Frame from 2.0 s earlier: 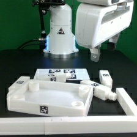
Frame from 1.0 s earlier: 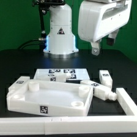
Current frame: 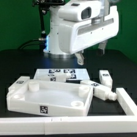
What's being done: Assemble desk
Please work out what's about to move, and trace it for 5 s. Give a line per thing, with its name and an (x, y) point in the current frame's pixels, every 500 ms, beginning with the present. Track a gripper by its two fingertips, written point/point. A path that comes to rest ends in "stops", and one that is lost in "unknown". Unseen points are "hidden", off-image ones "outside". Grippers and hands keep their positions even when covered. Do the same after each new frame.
white desk leg: (98, 90) (98, 90) (98, 90) (98, 90) (98, 90) (98, 90) (98, 90) (98, 90) (97, 87) (95, 82) (85, 76)
gripper: (84, 63)/(99, 56) (82, 70)/(97, 64) (79, 76)/(94, 70) (78, 82)/(92, 77) (79, 83)/(94, 77) (78, 81)/(93, 76) (78, 84)/(93, 79) (81, 85)/(95, 80) (84, 84)/(91, 81) (81, 73)/(88, 71) (76, 71)/(84, 69)

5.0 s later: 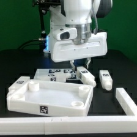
white desk top: (51, 97) (51, 97) (51, 97) (51, 97) (51, 97) (51, 97) (51, 97) (51, 97) (51, 97) (50, 98) (70, 102)
white desk leg: (85, 76) (90, 78) stops
gripper: (76, 71)/(84, 69) (82, 73)/(89, 72) (75, 70)/(90, 68) (71, 65)/(89, 63) (69, 66)/(85, 62) (72, 68)/(85, 62) (68, 74)/(77, 67) (61, 80)/(69, 72) (56, 93)/(62, 84) (57, 91)/(61, 86) (70, 89)/(70, 88)

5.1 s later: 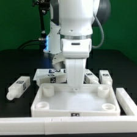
white desk top: (76, 103) (76, 103) (82, 105) (85, 106) stops
gripper: (75, 89)/(75, 89) (75, 90)/(75, 89) (81, 94)/(80, 93) (81, 95)/(80, 92) (84, 87)/(85, 80) (88, 83)/(92, 76) (82, 75)/(97, 70) (81, 75)/(98, 71) (97, 73)/(113, 69) (95, 72)/(112, 69) (96, 75)/(114, 72)

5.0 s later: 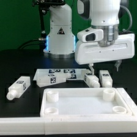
white desk leg: (106, 80) (106, 80) (106, 80) (109, 80) (115, 79) (125, 75) (126, 74) (121, 75) (116, 76) (114, 76) (112, 76)
gripper: (96, 75)/(114, 72) (102, 76)/(119, 73) (101, 74)/(118, 72) (102, 77)/(119, 74) (107, 76)/(115, 75) (117, 73)/(121, 71) (118, 74)/(119, 71) (120, 76)/(118, 73) (115, 78)/(109, 75) (115, 78)/(107, 77) (117, 78)/(107, 77)

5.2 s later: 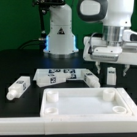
gripper: (121, 76)/(103, 74) (124, 73)/(107, 70) (122, 73)/(113, 69) (120, 73)/(118, 69) (111, 72)/(124, 68) (105, 72)/(124, 69) (106, 71)/(126, 72) (104, 73)/(124, 71) (103, 71)/(123, 70) (104, 72)/(124, 71) (106, 71)/(126, 74)

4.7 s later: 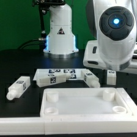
white desk leg: (112, 76) (112, 76) (112, 76) (112, 76) (112, 76) (113, 59) (116, 57) (118, 55) (118, 58) (118, 64) (118, 71)
gripper: (106, 70)/(126, 73) (106, 71)/(126, 75) (106, 73)/(124, 77) (106, 75)/(120, 78) (109, 75)/(117, 77) (109, 61)/(118, 62) (111, 54)/(121, 54) (114, 53)/(125, 51) (110, 52)/(123, 50) (108, 57)/(120, 56) (111, 62)/(123, 60)

